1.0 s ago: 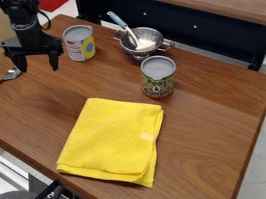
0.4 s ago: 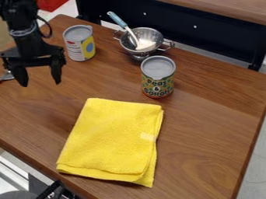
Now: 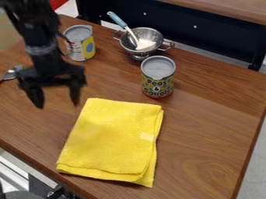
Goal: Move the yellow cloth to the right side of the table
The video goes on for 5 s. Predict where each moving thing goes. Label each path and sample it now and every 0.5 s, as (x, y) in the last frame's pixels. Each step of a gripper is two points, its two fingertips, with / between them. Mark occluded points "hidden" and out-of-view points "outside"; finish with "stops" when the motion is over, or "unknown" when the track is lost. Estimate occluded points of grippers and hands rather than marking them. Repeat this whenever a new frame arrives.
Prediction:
yellow cloth: (114, 140) (114, 140) (114, 140) (114, 140) (112, 138) (106, 130) (101, 123) (85, 115) (70, 106) (63, 102) (66, 101)
black robot gripper: (40, 108)/(76, 106) (76, 135)/(106, 134) (100, 143)/(117, 142) (104, 140)/(111, 140) (105, 144)/(111, 144) (100, 137)/(105, 138) (95, 130)/(100, 132) (79, 122)/(84, 123) (64, 113)/(69, 114) (57, 109)/(62, 110) (60, 107)/(65, 108)

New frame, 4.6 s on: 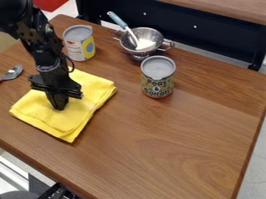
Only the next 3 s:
yellow cloth: (63, 102) (66, 101) (70, 100) (71, 99) stops
black robot gripper: (57, 109)/(62, 110) (61, 106)/(65, 107) (64, 104)/(69, 104) (58, 96)/(71, 95) (52, 88)/(72, 86) (40, 79)/(71, 75) (47, 79)/(80, 82)

